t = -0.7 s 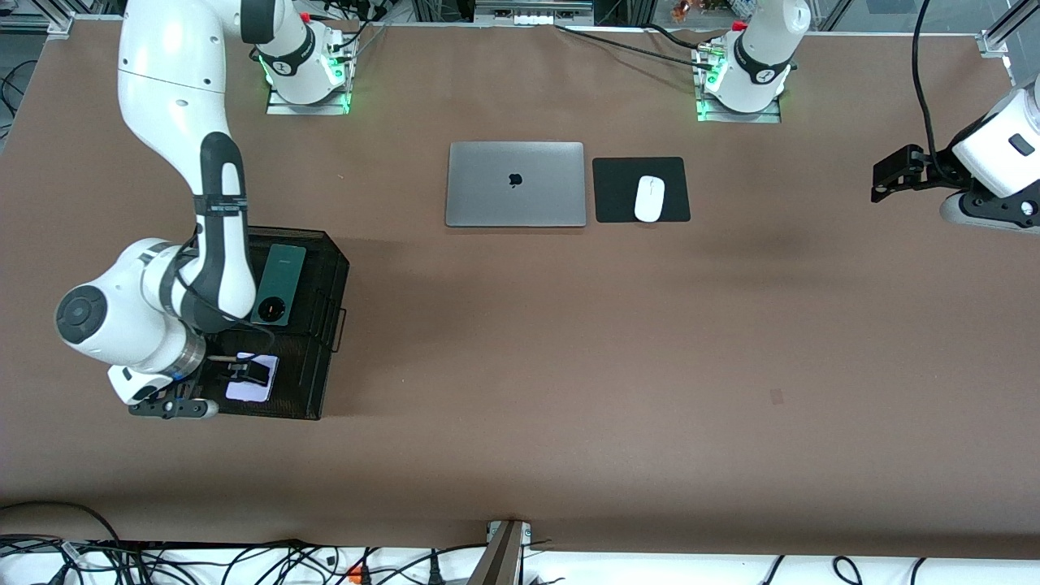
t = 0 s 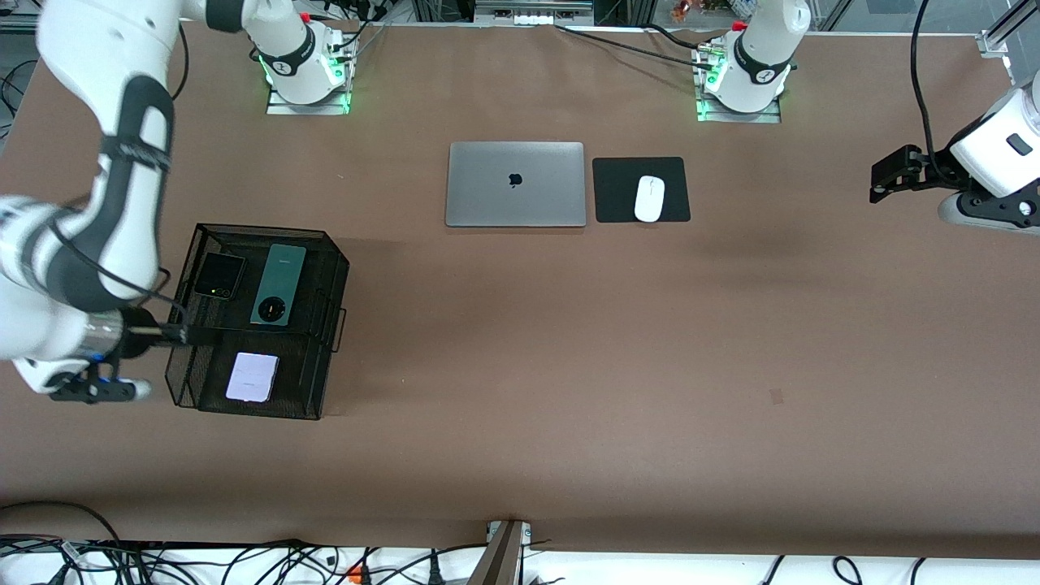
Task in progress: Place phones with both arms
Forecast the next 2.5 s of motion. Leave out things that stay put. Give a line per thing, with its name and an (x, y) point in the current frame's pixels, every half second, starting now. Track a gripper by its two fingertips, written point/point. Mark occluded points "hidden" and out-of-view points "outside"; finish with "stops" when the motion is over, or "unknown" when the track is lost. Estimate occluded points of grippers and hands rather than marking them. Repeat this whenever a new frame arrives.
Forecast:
robot's left gripper: (874, 196)/(943, 206) (870, 197)/(938, 208) (867, 198)/(935, 209) (853, 199)/(921, 211) stops
robot's right gripper: (172, 339)/(219, 339) (158, 292)/(210, 294) (155, 282)/(210, 285) (125, 268)/(184, 271) (131, 268)/(188, 271) (149, 252)/(203, 260)

